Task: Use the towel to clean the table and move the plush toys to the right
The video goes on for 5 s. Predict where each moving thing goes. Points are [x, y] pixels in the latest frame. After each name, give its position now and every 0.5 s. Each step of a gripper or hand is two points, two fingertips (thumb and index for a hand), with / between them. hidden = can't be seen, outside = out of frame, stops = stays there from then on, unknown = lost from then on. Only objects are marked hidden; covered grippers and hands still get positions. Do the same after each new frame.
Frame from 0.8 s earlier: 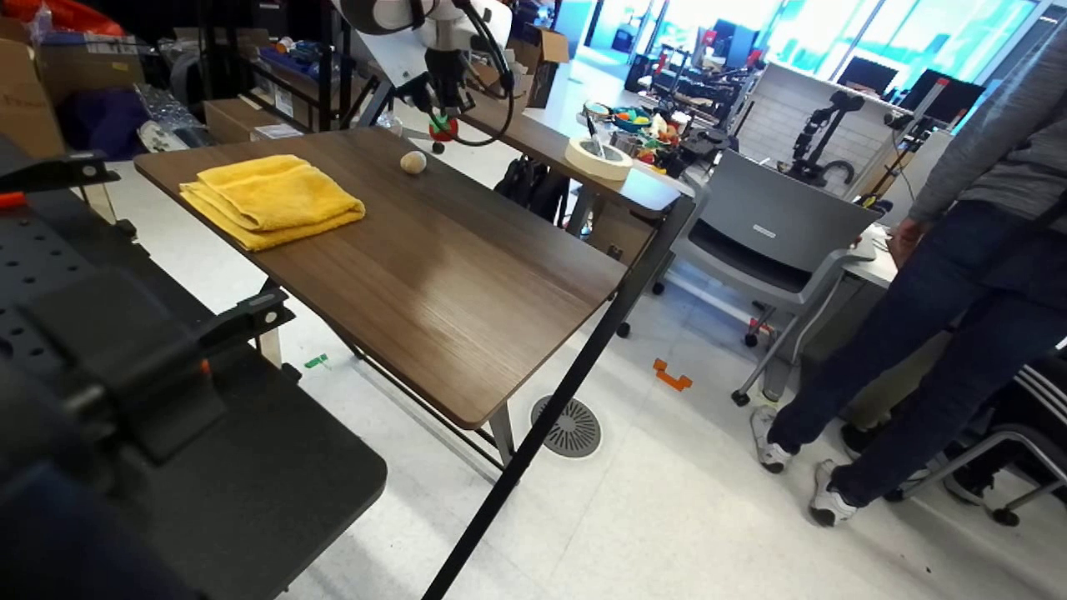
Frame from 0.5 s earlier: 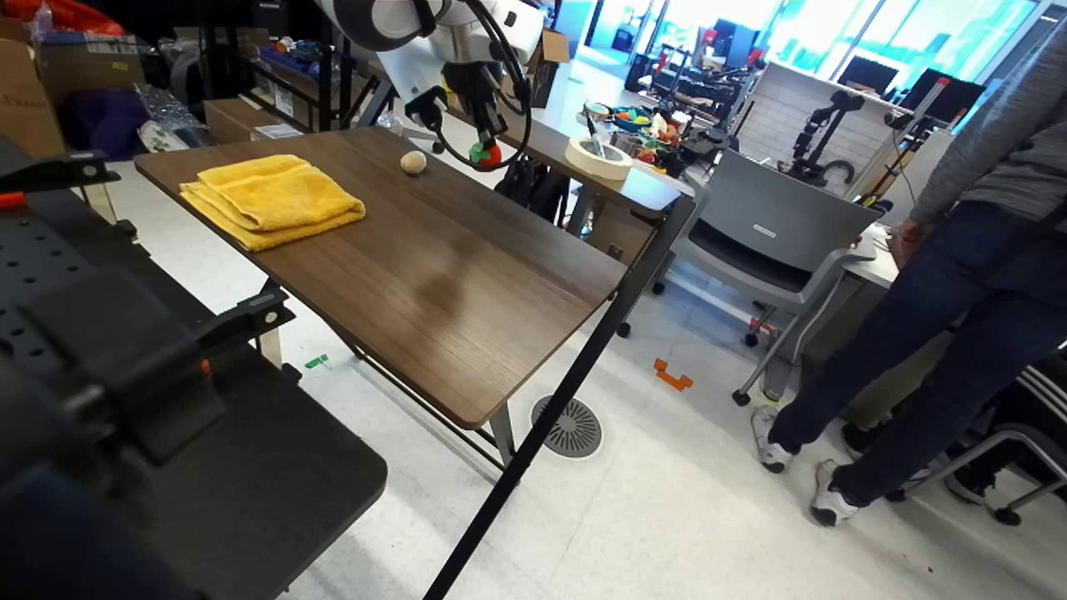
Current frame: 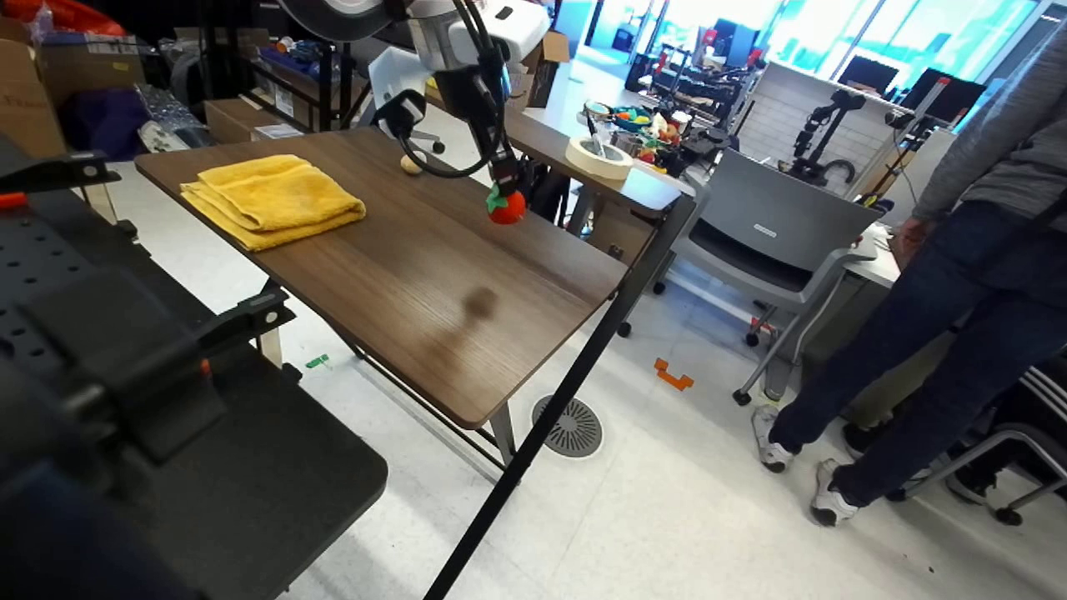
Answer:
red plush strawberry: [505, 205] [536, 213] [546, 225] [555, 231] [566, 225] stops
human hand: [892, 252]/[902, 272] [892, 253]/[904, 273] [893, 253]/[904, 273] [896, 253]/[905, 273] [903, 252]/[911, 271] [904, 252]/[911, 270] [912, 248]/[918, 264] [944, 250]/[948, 260] outside outside outside
gripper: [507, 194]/[506, 192] [538, 203]/[538, 202] [548, 226]/[548, 225] [539, 227]/[538, 216] [466, 210]/[458, 184] [434, 155]/[408, 123] [425, 126]/[391, 94] [425, 147]/[391, 117] [433, 157]/[399, 130] stops

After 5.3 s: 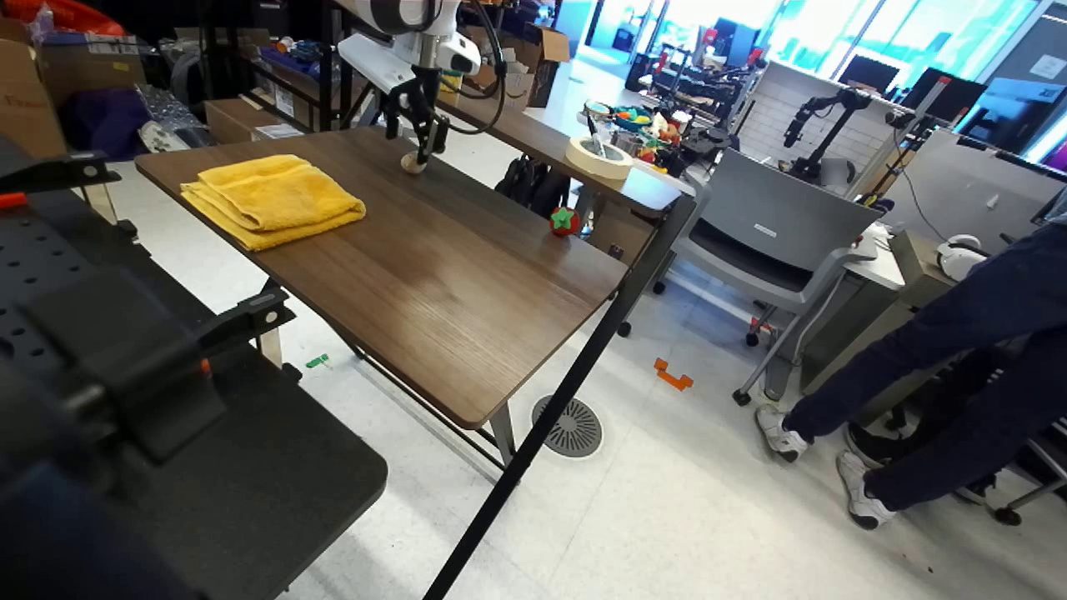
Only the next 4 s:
beige plush potato: [413, 162] [412, 159] [412, 157] [440, 148] [470, 154] [507, 216] [567, 326] [559, 457] [525, 547]
gripper: [422, 165]/[393, 142] [412, 162]/[402, 154] [407, 158]/[407, 158] [428, 139]/[428, 139] [467, 149]/[466, 148] [476, 201]/[476, 201] [457, 275]/[457, 275] [445, 245]/[443, 233] [394, 156]/[387, 133]

